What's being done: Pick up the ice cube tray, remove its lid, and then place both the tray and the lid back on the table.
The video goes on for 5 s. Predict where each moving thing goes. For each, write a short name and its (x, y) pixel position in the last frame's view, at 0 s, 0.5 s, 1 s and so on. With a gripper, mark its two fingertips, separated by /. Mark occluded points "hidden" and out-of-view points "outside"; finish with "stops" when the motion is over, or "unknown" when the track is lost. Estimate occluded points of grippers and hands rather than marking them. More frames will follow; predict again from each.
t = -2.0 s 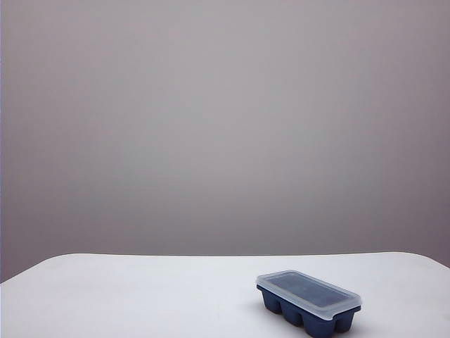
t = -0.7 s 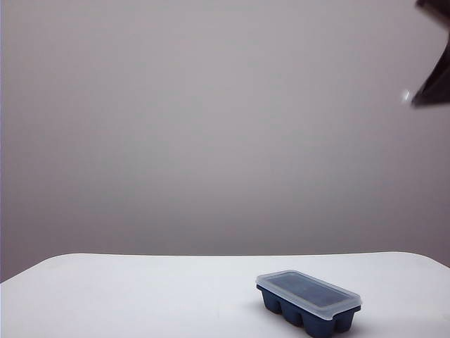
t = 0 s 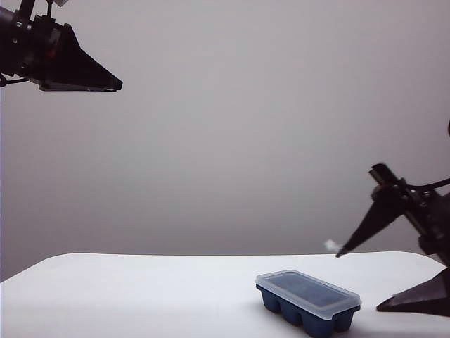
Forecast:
dark blue ice cube tray: (309, 307) (308, 306) (294, 298) (256, 256) (199, 162) (179, 137) (149, 114) (141, 97) (148, 102) (154, 101) (155, 99)
clear plastic lid: (309, 292) (309, 291) (294, 284) (256, 244) (201, 148) (181, 122) (150, 97) (143, 79) (150, 87) (157, 89) (158, 87)
robot's left gripper: (117, 89)/(121, 87) (117, 88)/(121, 86) (117, 88)/(121, 87) (117, 89)/(121, 88) (127, 83)/(129, 67) (139, 103)/(126, 80) (143, 118)/(128, 102) (153, 109)/(139, 92) (153, 112)/(146, 104) (153, 110)/(153, 109) (153, 109)/(154, 106)
robot's right gripper: (345, 257)/(383, 307) (327, 263)/(358, 306) (316, 280)/(337, 310) (299, 275)/(301, 280) (245, 155)/(246, 160) (232, 136)/(232, 142) (196, 122)/(196, 128) (196, 119)/(196, 126) (223, 98)/(223, 133) (227, 110)/(229, 144) (209, 109)/(210, 142)

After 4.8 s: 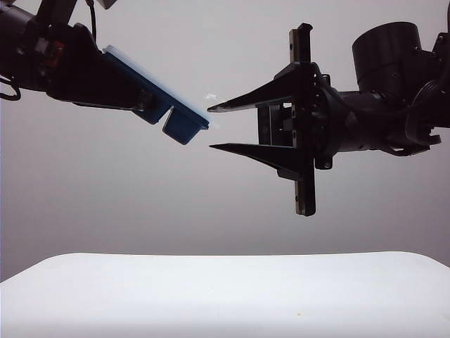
dark blue ice cube tray: (156, 98) (153, 102) (149, 103) (147, 108) (141, 127) (143, 160) (144, 220) (141, 265) (133, 284) (105, 322) (103, 324)
clear plastic lid: (159, 86) (157, 89) (155, 88) (152, 71) (226, 77) (271, 175) (313, 266) (322, 281) (319, 306) stops
robot's left gripper: (154, 107)/(155, 104) (152, 113)/(152, 109) (150, 114)/(150, 111) (148, 120)/(149, 117) (137, 134)/(141, 135) (142, 126)/(140, 126) (151, 224)/(150, 227) (139, 257)/(141, 261) (126, 277)/(131, 284) (122, 247)/(133, 249) (95, 108)/(125, 99)
robot's right gripper: (209, 108)/(211, 142) (208, 108)/(209, 132) (208, 109)/(209, 113) (210, 73)/(210, 77) (278, 69)/(278, 72) (335, 159)/(335, 161) (353, 246)/(354, 248) (369, 269)/(371, 272) (363, 261)/(386, 287) (362, 242)/(392, 277) (357, 168)/(365, 178)

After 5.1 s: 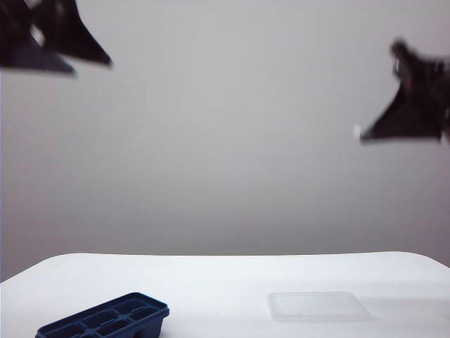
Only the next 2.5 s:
robot's left gripper: (81, 83)/(115, 74) outside outside outside outside outside
robot's right gripper: (361, 149)/(363, 151) (445, 47)/(446, 47) outside outside outside outside

